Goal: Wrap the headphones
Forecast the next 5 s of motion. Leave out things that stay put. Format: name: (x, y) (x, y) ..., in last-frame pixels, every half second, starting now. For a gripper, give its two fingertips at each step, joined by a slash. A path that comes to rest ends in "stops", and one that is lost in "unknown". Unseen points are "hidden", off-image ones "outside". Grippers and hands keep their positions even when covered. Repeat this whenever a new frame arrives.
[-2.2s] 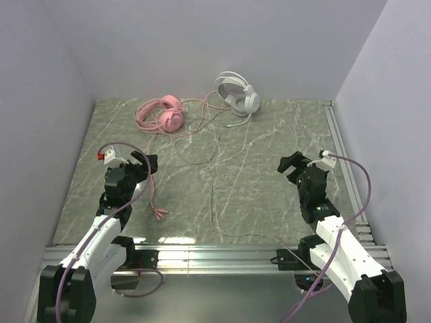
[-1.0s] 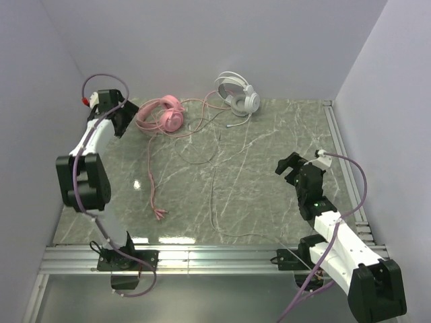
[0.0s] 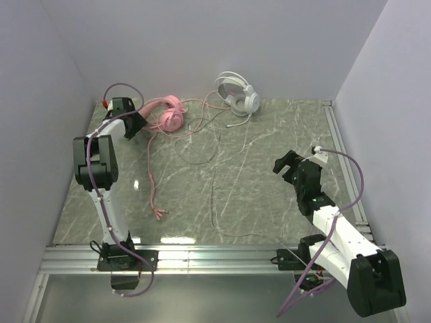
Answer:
pink headphones with cable: (165, 115) (165, 115) (165, 115) (167, 124) (170, 146) (171, 154) (171, 154) (171, 154) (173, 153) (175, 147) (172, 138)
left gripper: (147, 122)/(133, 137) (147, 120)/(136, 133) (147, 119)/(139, 128) (146, 131)/(144, 136) (149, 152)/(146, 158) (150, 139)/(134, 150) (155, 145)/(139, 153) (153, 148)/(139, 156) (153, 153)/(142, 158) (149, 150)/(144, 155) (146, 143)/(141, 147)

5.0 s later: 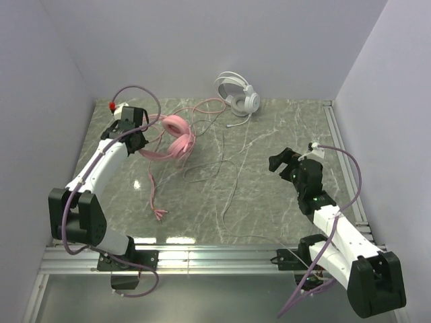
pink headphones with cable: (172, 138) (175, 139) (181, 137) (180, 137) (180, 141) (182, 141) (184, 142) (187, 142) (186, 142) (183, 140) (183, 130)
left gripper: (145, 143)/(141, 147) (147, 144)/(143, 149) (148, 142)/(144, 148) (146, 139)/(142, 145) (147, 143)/(143, 148) (150, 143)/(145, 148) (152, 143)/(148, 149) (157, 143)/(153, 149) (158, 142)/(154, 148) (156, 141)/(152, 146) (155, 133)/(151, 139)
right gripper: (270, 170)/(280, 176) (260, 171)/(266, 178) (245, 164)/(227, 177) (220, 165)/(205, 187) (213, 156)/(200, 179) (209, 163)/(201, 176) (198, 177)/(195, 182) (187, 195)/(187, 197) (193, 200)/(193, 202) (194, 195)/(194, 197) (187, 200)/(187, 202)

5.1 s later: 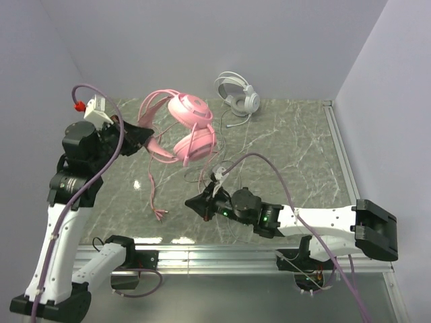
pink headphones with cable: (182, 127) (184, 118) (188, 117) (197, 154) (207, 191) (208, 190) (213, 188) (216, 174) (218, 159) (215, 143) (207, 133)
left gripper: (154, 131)/(151, 137) (158, 124)/(155, 130) (163, 124)/(160, 130) (175, 149)/(171, 154) (187, 173)/(183, 179) (183, 176)/(179, 181) (197, 182)/(191, 186) (206, 167)/(200, 171) (211, 153)/(206, 157) (200, 145)/(194, 149) (186, 144)/(181, 148)
right gripper: (185, 202)/(185, 204) (174, 210)/(175, 212) (170, 212)/(170, 214) (192, 190)/(193, 193) (215, 169)/(215, 171) (224, 163)/(224, 165) (233, 158)/(234, 160) (233, 163)/(234, 165) (230, 167)/(231, 169) (216, 167)/(216, 169) (196, 173)/(196, 175)

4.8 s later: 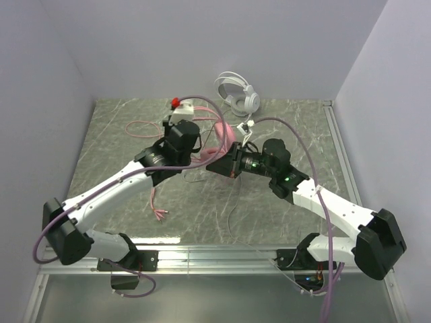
pink headphones with cable: (211, 137) (202, 129) (197, 125) (197, 120) (199, 124) (201, 130) (201, 129) (200, 114) (197, 110) (197, 105) (196, 110)
left gripper: (192, 145)/(187, 149) (179, 141)/(174, 145) (170, 137)/(166, 141) (170, 135)/(166, 139) (169, 135)/(165, 141) (170, 139)/(166, 144) (168, 139)/(165, 143) (166, 123)/(163, 128) (165, 121)/(161, 126) stops
right gripper: (206, 167)/(206, 169) (185, 181)/(185, 183) (182, 194)/(182, 196) (185, 207)/(185, 209) (193, 201)/(194, 203) (201, 194)/(202, 196) (198, 199)/(199, 201) (196, 195)/(197, 197) (195, 198)/(196, 200) (189, 200)/(190, 202) (189, 201)/(189, 203)

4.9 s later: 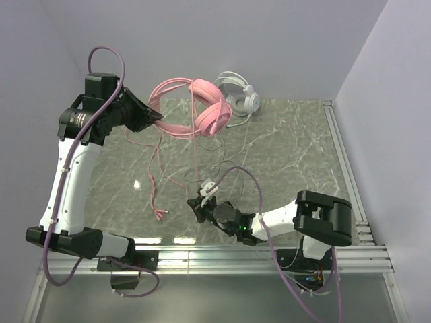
pink headphones with cable: (195, 108) (198, 115) (201, 127) (197, 125) (194, 120) (192, 114) (191, 112) (194, 114) (194, 114) (194, 112) (193, 105)
left gripper: (163, 116)/(160, 120) (168, 127)/(164, 132) (173, 137)/(170, 142) (171, 138)/(168, 142) (170, 136)/(167, 141) (169, 133)/(166, 137) (168, 132)/(164, 137) (170, 133)/(167, 138) (169, 132)/(165, 137) (166, 127)/(163, 132) (163, 119)/(160, 124)
right gripper: (187, 201)/(187, 203) (195, 202)/(195, 204) (201, 197)/(201, 199) (200, 196)/(201, 198) (198, 193)/(199, 195) (195, 188)/(196, 190) (194, 187)/(195, 189) (190, 180)/(191, 182) (196, 188)/(196, 190) (202, 196)/(203, 198) (203, 201)/(203, 203)

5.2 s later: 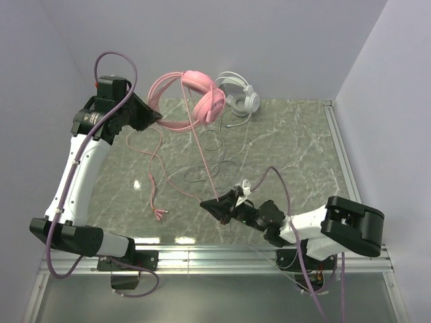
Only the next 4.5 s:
pink headphones with cable: (191, 100) (187, 79) (186, 83) (185, 106) (188, 146) (193, 168) (189, 153) (195, 156) (206, 167) (217, 177)
left gripper: (162, 116)/(159, 120) (161, 100)/(157, 105) (159, 103)/(156, 107) (156, 122)/(153, 127) (160, 149)/(156, 154) (166, 162)/(162, 168) (156, 154)/(152, 159) (163, 153)/(159, 158) (176, 158)/(172, 163) (189, 164)/(185, 169)
right gripper: (200, 203)/(201, 205) (196, 214)/(196, 216) (200, 212)/(201, 214) (212, 198)/(213, 200) (224, 178)/(224, 180) (236, 158)/(236, 160) (248, 162)/(249, 164) (248, 158)/(249, 160) (245, 148)/(246, 150) (243, 139)/(243, 141)

